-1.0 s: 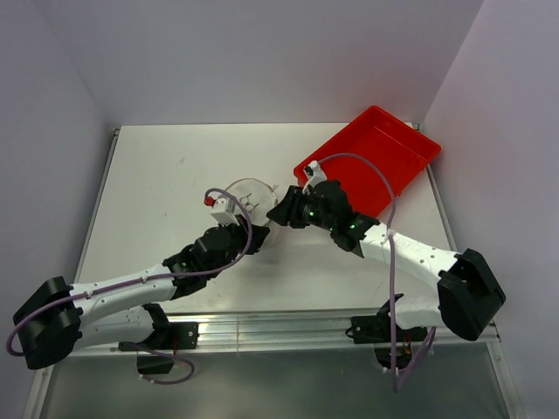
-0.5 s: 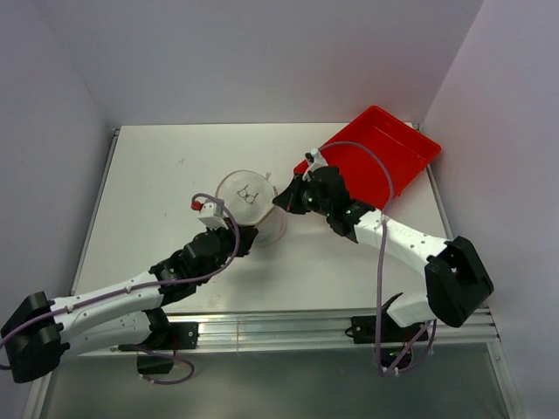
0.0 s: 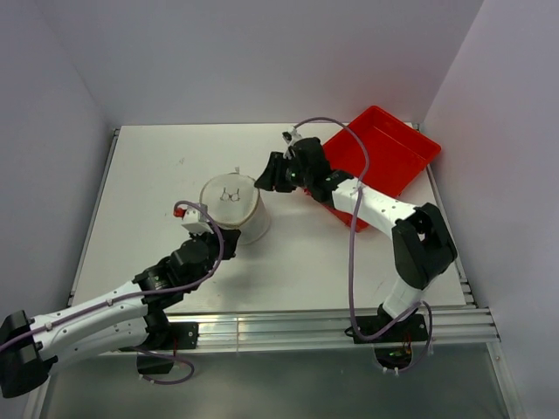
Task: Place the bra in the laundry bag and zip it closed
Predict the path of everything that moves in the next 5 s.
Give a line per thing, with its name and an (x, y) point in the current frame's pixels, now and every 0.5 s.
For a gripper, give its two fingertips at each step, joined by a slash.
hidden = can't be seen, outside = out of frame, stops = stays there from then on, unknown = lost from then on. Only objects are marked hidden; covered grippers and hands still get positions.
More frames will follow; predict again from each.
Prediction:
white mesh laundry bag: (235, 209) (243, 211) (245, 212) (247, 207) (230, 212) (239, 218) (241, 220) (240, 214) (240, 218) (242, 223) (243, 224)
robot's left gripper: (238, 230)/(238, 230) (259, 225)/(259, 225) (263, 228)/(263, 228) (248, 228)/(248, 228) (235, 230)/(235, 230) (258, 226)/(258, 226) (261, 226)/(261, 226) (251, 228)/(251, 228) (238, 232)/(238, 232) (257, 227)/(257, 227) (261, 227)/(261, 227)
robot's right gripper: (256, 184)/(265, 185) (267, 219)/(281, 220) (266, 215)/(269, 216) (273, 197)/(273, 197) (253, 185)/(259, 186) (267, 210)/(281, 211) (261, 214)/(266, 214) (264, 199)/(264, 199) (251, 190)/(254, 191) (261, 207)/(277, 207) (259, 210)/(264, 211)

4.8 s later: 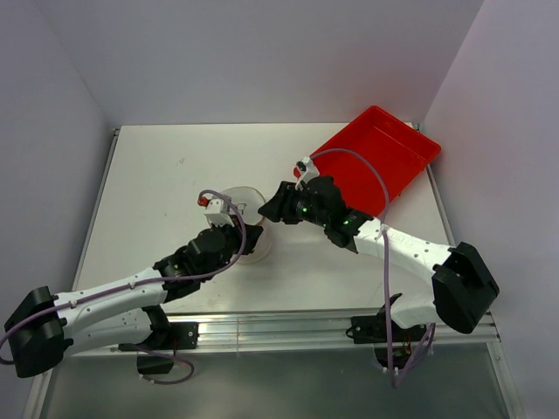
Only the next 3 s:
white mesh laundry bag: (243, 224) (244, 224) (239, 222) (230, 222) stops
robot's left gripper: (261, 227)/(261, 227) (260, 227)/(260, 227) (239, 232)/(239, 232) (225, 231)/(225, 231) (204, 217)/(228, 215) (188, 213)/(217, 211) (169, 223)/(196, 222)
robot's right gripper: (259, 210)/(270, 211) (261, 209)/(261, 209) (259, 194)/(259, 194) (252, 197)/(252, 197) (245, 191)/(261, 192) (278, 185)/(302, 182) (317, 206)/(342, 205)

